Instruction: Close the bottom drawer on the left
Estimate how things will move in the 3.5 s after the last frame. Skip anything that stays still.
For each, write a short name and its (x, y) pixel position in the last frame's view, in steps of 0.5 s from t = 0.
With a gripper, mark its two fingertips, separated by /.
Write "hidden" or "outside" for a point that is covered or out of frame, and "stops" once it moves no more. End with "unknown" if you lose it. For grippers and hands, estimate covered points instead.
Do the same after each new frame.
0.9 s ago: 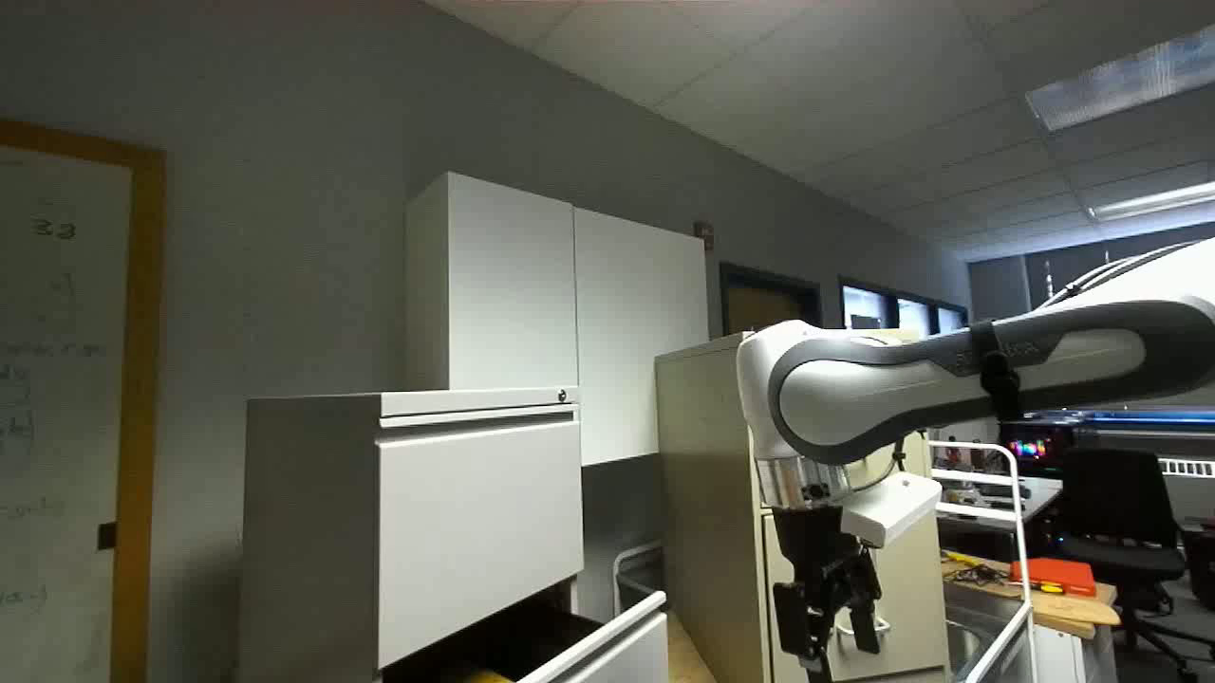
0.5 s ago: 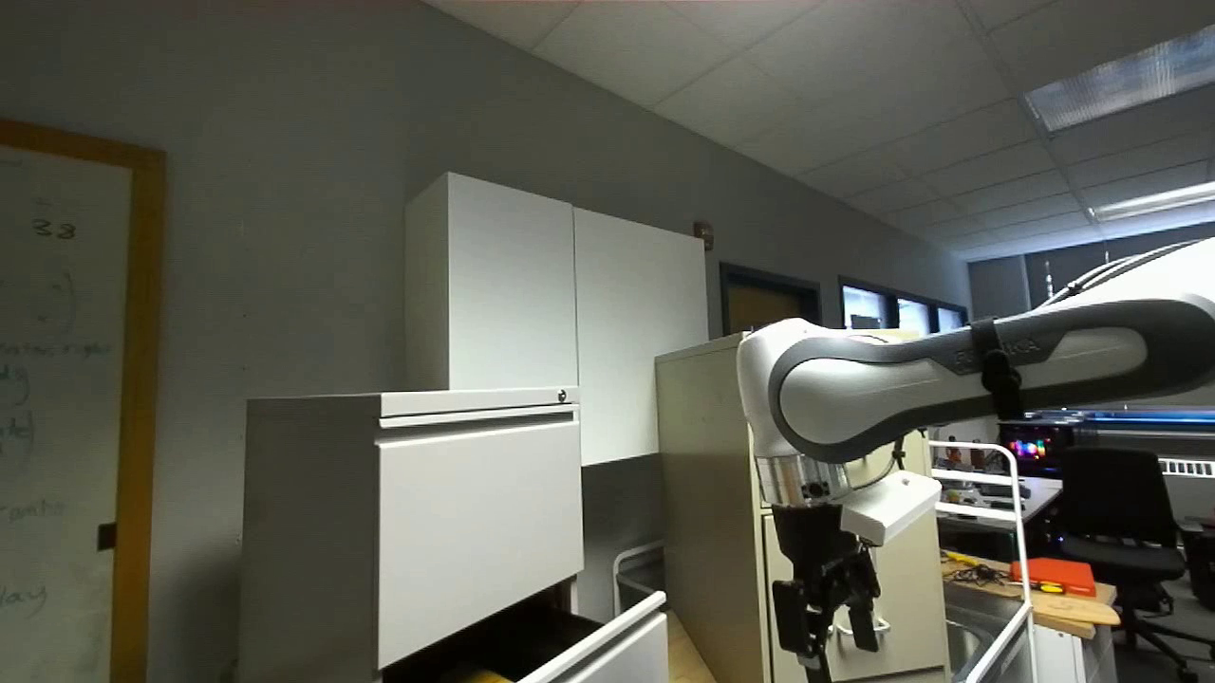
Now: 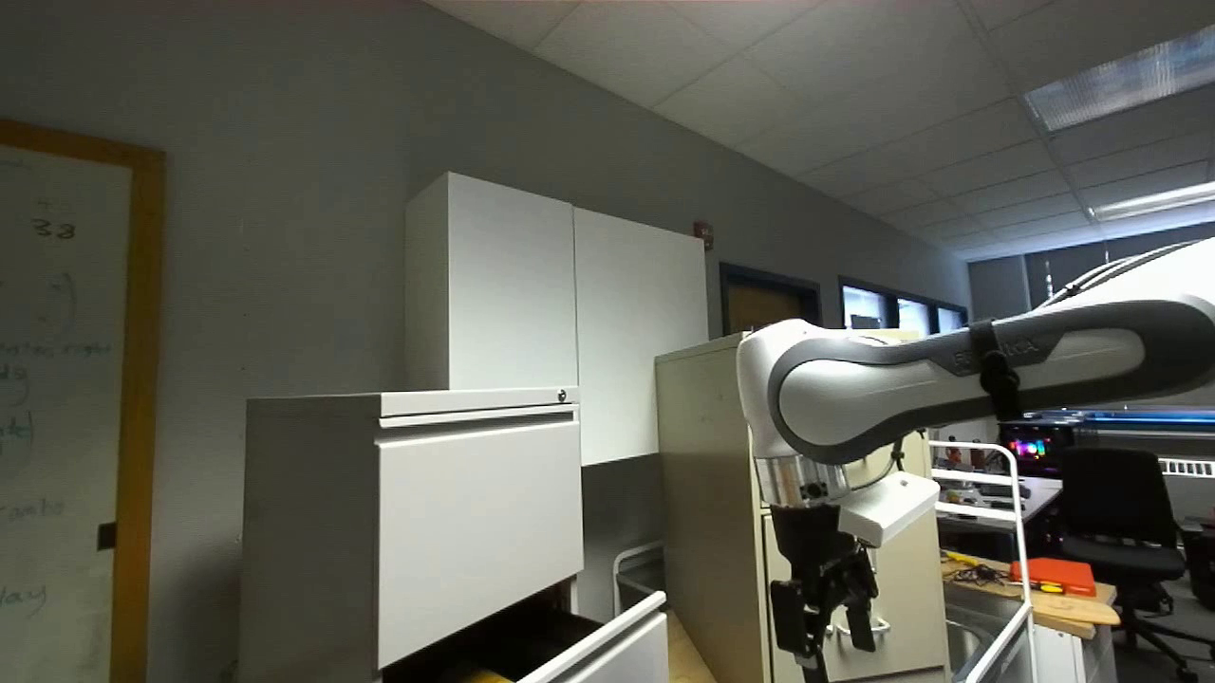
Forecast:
light gray cabinet drawer: (566, 655) (566, 655) (564, 655) (563, 655) (550, 655) (527, 656) (509, 656) (501, 656)
gripper: (863, 647)/outside (796, 655)/(748, 681) outside outside outside outside outside outside

